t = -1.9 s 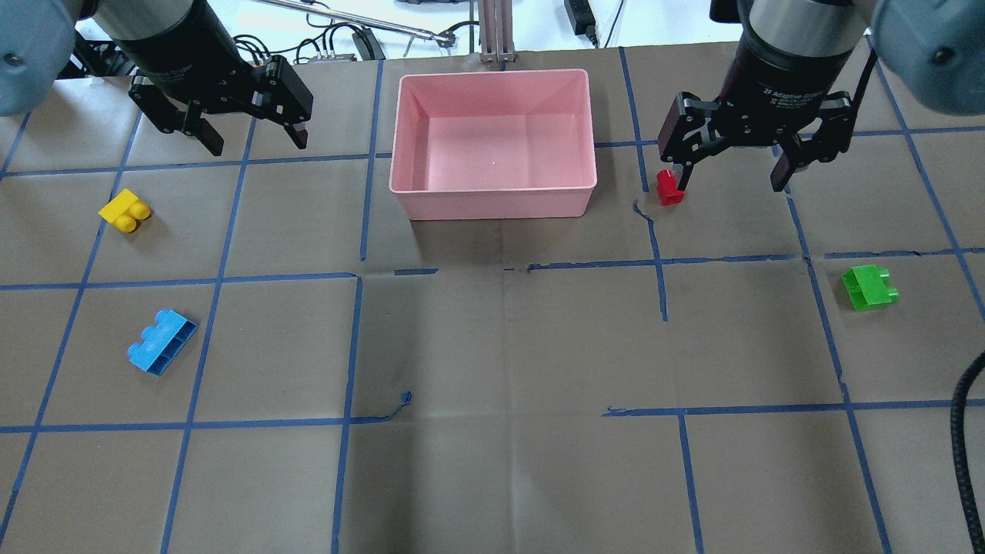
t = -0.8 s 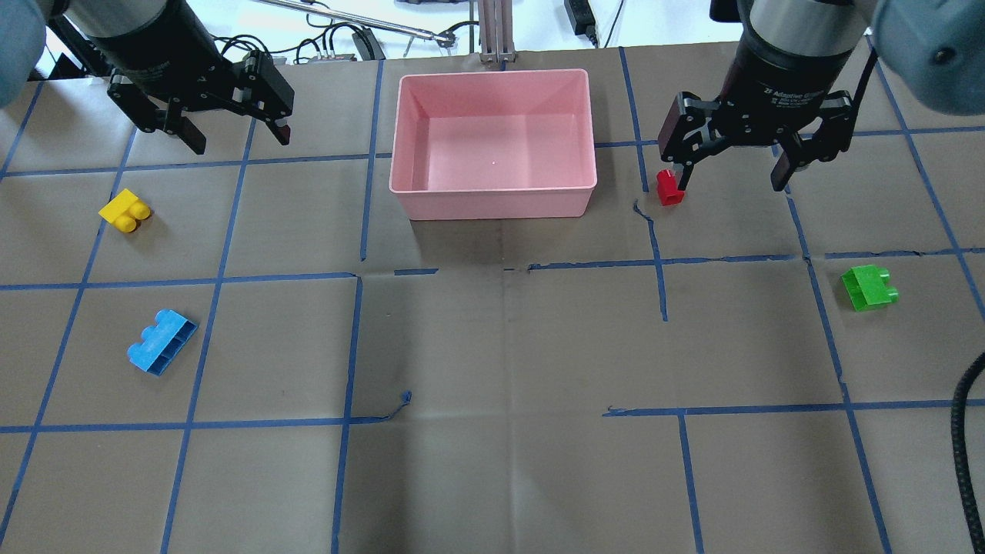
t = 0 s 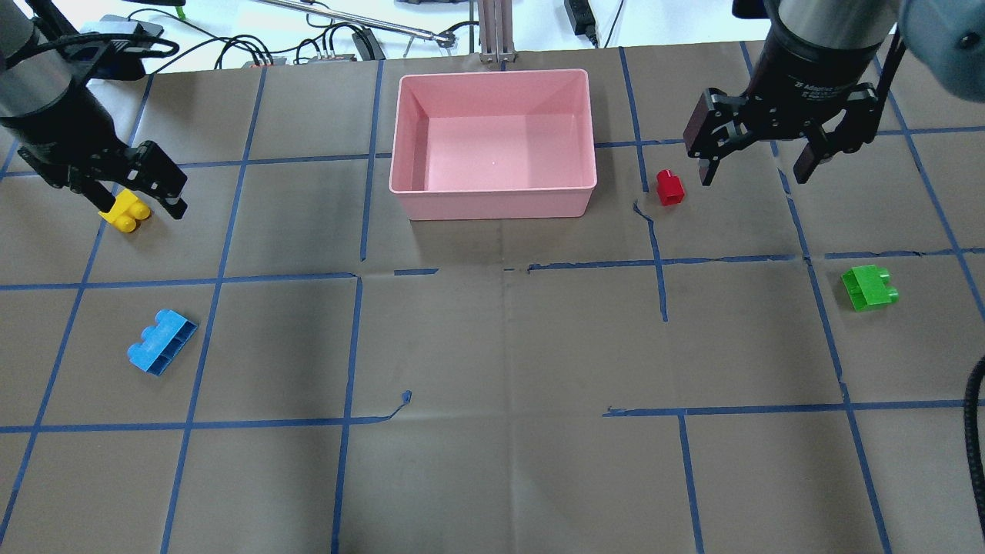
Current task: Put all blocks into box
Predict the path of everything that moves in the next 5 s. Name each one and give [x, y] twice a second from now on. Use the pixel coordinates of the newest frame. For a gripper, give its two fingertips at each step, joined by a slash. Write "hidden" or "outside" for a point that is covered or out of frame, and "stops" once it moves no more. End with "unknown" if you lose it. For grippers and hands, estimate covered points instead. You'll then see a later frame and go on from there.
blue block: [162, 342] [162, 342] [162, 342] [162, 342] [162, 342] [162, 342] [162, 342] [161, 340] [155, 330] [165, 280] [249, 202]
green block: [870, 288] [870, 288] [870, 288] [870, 288] [870, 288] [870, 288] [870, 288] [874, 282] [894, 251] [889, 181] [848, 139]
robot's left gripper: [118, 207]/[184, 212] [94, 244]/[147, 259] [109, 282]/[156, 300] [131, 308]/[174, 329] [141, 319]/[177, 342] [143, 323]/[179, 346] [147, 326]/[181, 349] [157, 333]/[179, 348] [159, 334]/[165, 337] [153, 296]/[160, 298] [238, 210]/[246, 210]
robot's right gripper: [709, 179]/[795, 178] [816, 182]/[896, 178] [882, 230]/[950, 223] [885, 261]/[947, 254] [868, 275]/[927, 271] [855, 285]/[911, 284] [848, 292]/[903, 291] [855, 293]/[892, 292] [876, 260]/[915, 258] [883, 182]/[925, 181] [820, 143]/[865, 144]

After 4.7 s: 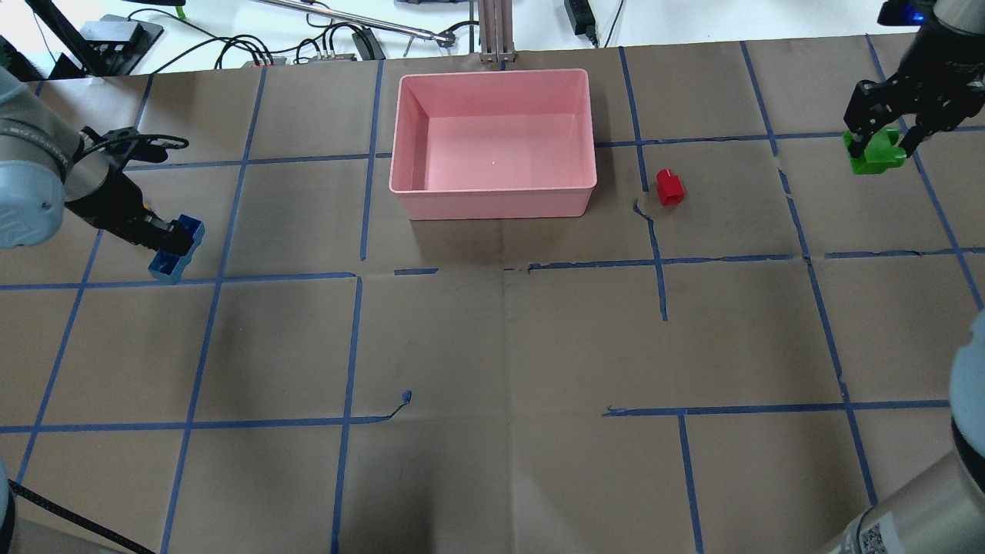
blue block: [177, 249] [302, 167] [416, 115] [456, 133] [483, 146] stops
green block: [874, 149] [828, 131] [769, 128] [763, 127] [731, 125] [639, 120] [561, 128] [520, 168] stops
yellow block: hidden [125, 211] [125, 211] [125, 211] [125, 211] [125, 211] [125, 211] [125, 211] [129, 211] [127, 203] [126, 189]
robot's left gripper: [176, 260]/[184, 262] [297, 172]/[305, 171] [405, 121]/[413, 119] [406, 124]/[442, 115] [312, 123]/[362, 117] [172, 159]/[218, 173] [99, 186]/[136, 208] [101, 197]/[136, 219] [107, 212]/[139, 233] [121, 221]/[134, 229] [129, 211]/[136, 214]
robot's right gripper: [855, 158]/[899, 158] [801, 137]/[848, 138] [745, 133]/[792, 135] [736, 132]/[783, 135] [678, 123]/[724, 129] [581, 121]/[623, 130] [524, 126]/[563, 136] [511, 122]/[565, 135] [546, 105]/[605, 115] [623, 109]/[683, 107] [640, 144]/[693, 137]

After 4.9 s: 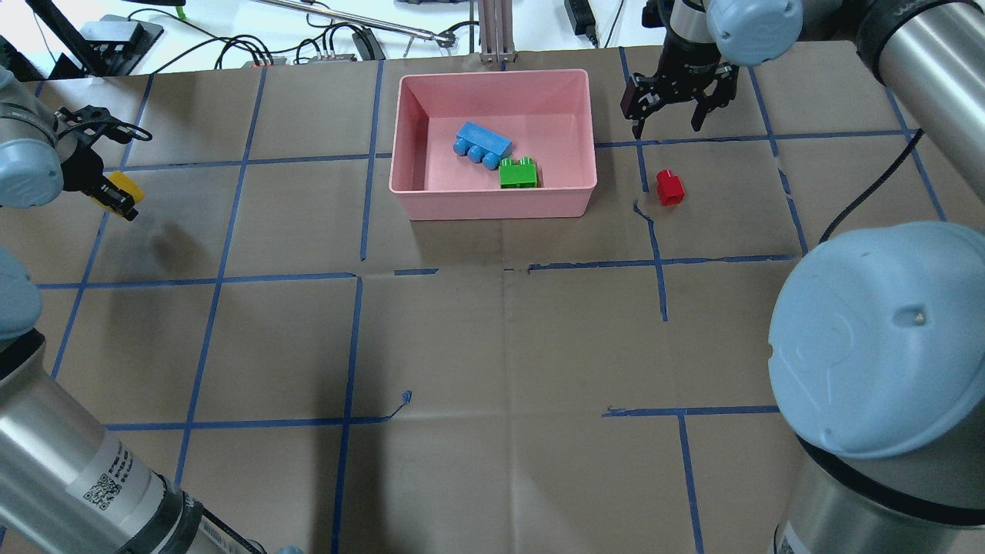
yellow block: [122, 192] [141, 180] [246, 144] [382, 112] [439, 168] [469, 175] stops
red block: [670, 186] [670, 186] [670, 186] [675, 186] [679, 174] [696, 121] [626, 109] [548, 135] [519, 152] stops
robot's left gripper: [126, 214]/[133, 217] [162, 195]/[169, 197] [272, 151]/[280, 149] [396, 118]/[405, 115] [423, 127]/[447, 119] [387, 118]/[442, 102] [326, 120]/[390, 107] [278, 117]/[352, 107] [209, 147]/[290, 141] [202, 166]/[283, 159] [196, 167]/[279, 161]
robot's right gripper: [638, 135]/[692, 129] [649, 168]/[699, 162] [652, 183]/[700, 177] [662, 187]/[684, 185] [666, 175]/[685, 173] [680, 122]/[702, 121] [609, 103]/[632, 105] [533, 132]/[554, 136] [515, 124]/[569, 134] [555, 105]/[613, 111] [628, 102]/[696, 102]

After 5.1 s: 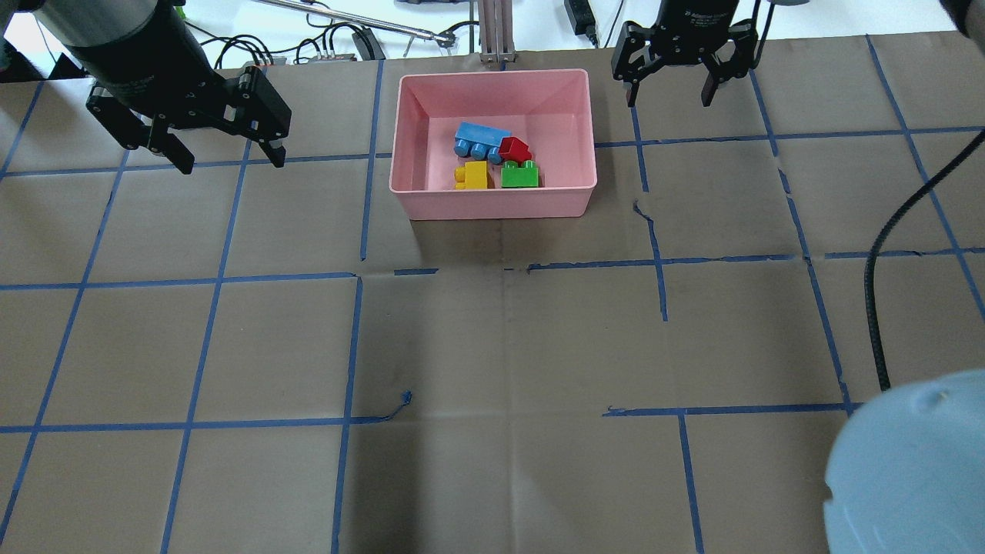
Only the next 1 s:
robot's right gripper: [633, 105]/[702, 105] [668, 144]/[750, 143] [672, 159]/[755, 159]

